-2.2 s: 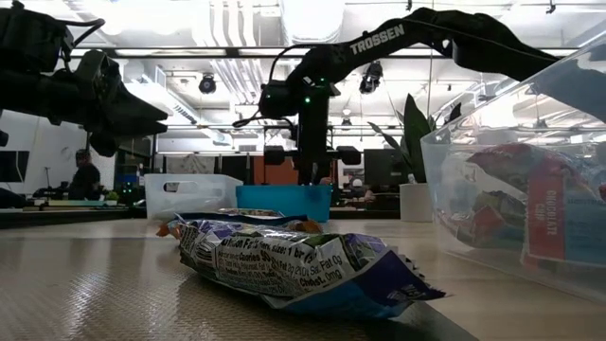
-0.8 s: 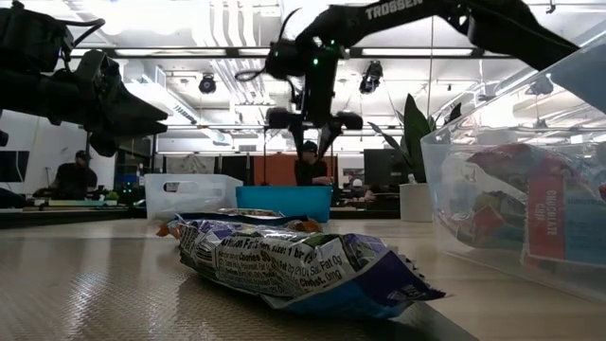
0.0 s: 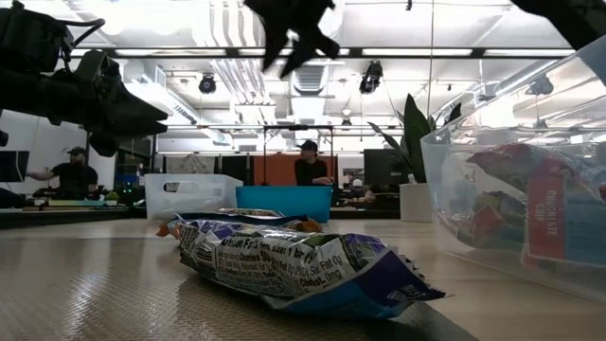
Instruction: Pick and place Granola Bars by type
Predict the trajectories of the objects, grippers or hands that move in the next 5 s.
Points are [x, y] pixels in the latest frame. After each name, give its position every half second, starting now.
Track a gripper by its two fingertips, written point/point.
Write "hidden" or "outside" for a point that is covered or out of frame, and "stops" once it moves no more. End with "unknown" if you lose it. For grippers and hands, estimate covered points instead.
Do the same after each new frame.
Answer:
robot's right gripper: [269, 71]/[283, 77] outside outside outside outside outside/[524, 14] [590, 31]/[544, 56] [559, 46]/[523, 66] [524, 70]/[500, 86] [524, 78]/[500, 92] [524, 78]/[500, 93]

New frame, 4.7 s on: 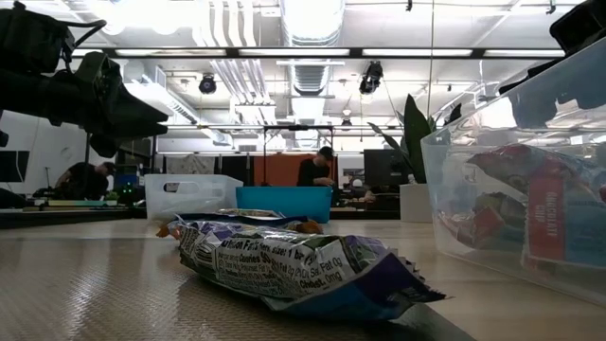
robot's left gripper: [164, 138]/[165, 130] [164, 140]/[165, 131] [165, 138]/[168, 128] [168, 98]/[169, 89] [166, 90]/[172, 71] [183, 83]/[195, 65] [213, 87]/[228, 72] [230, 113]/[246, 107] [238, 146]/[252, 146] [240, 186]/[252, 191] [238, 210]/[249, 215]

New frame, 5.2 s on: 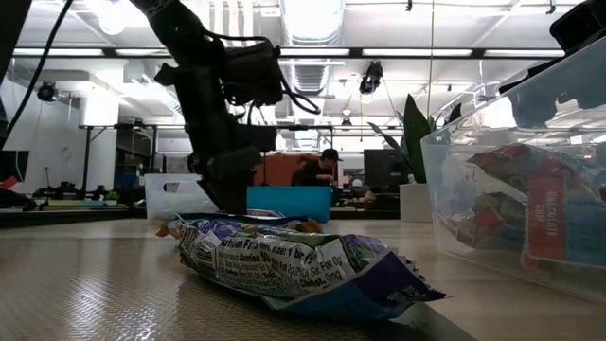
pale wrapped granola bar: [250, 215] [244, 180] [237, 144] [226, 122] [212, 110] [255, 120] [276, 144] [278, 168] [276, 190] [279, 201] [282, 204]
robot's left gripper: [232, 215]/[240, 220] [236, 212]/[240, 213] [235, 150]/[235, 150] [203, 100]/[203, 100] [202, 104]/[202, 104] [247, 114]/[247, 114] [276, 134]/[276, 134] [273, 169]/[273, 169] [270, 185]/[270, 185] [277, 194]/[277, 194] [277, 189]/[286, 188]

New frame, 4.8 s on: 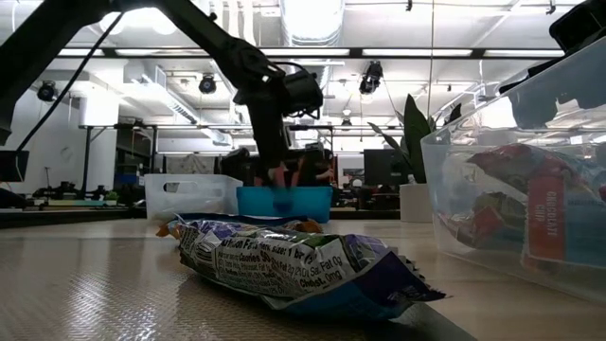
blue and orange granola bar: [241, 226] [241, 226] [241, 226] [241, 226] [241, 226] [241, 226] [241, 226] [241, 226] [240, 227] [242, 221] [268, 156]
robot's left gripper: [278, 189]/[284, 189] [279, 178]/[291, 176] [294, 135]/[307, 130] [275, 92]/[278, 83] [247, 88]/[230, 76] [236, 120]/[207, 109] [228, 161]/[187, 150] [233, 219]/[191, 220] [238, 226]/[205, 229] [230, 225]/[227, 226] [267, 155]/[267, 155]

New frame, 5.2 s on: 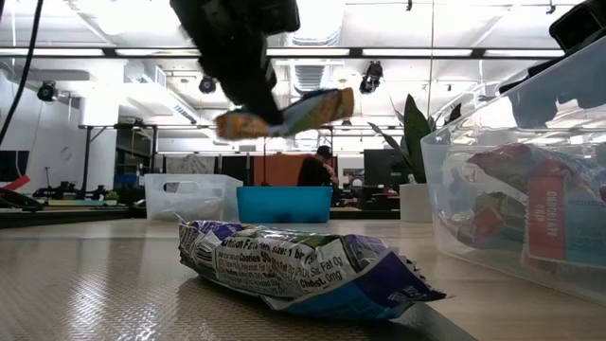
blue and orange granola bar: [285, 117] [303, 98] [271, 108] [237, 137] [212, 166] [193, 188] [191, 202] stops
robot's left gripper: [274, 124]/[274, 124] [294, 100]/[294, 100] [260, 113]/[260, 113] [237, 126]/[237, 126] [208, 166]/[208, 166] [198, 183]/[198, 183] [193, 197]/[193, 197] [201, 184]/[200, 186] [196, 177]/[195, 180] [196, 134]/[198, 137] [179, 131]/[184, 133]

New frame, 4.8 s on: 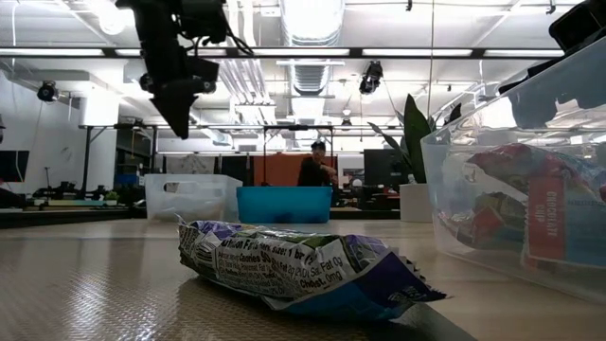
purple and blue granola bar: [303, 269] [303, 269] [303, 269] [303, 269] [303, 269] [303, 269] [304, 269] [310, 272] [330, 278] stops
white and green granola bar: hidden hidden hidden hidden hidden hidden hidden hidden [14, 198] [142, 142] [240, 125]
robot's left gripper: [180, 131]/[184, 134] [169, 125]/[179, 125] [131, 119]/[130, 115] [51, 158]/[27, 155] outside outside outside outside outside [162, 142]/[162, 142] [264, 119]/[264, 119]

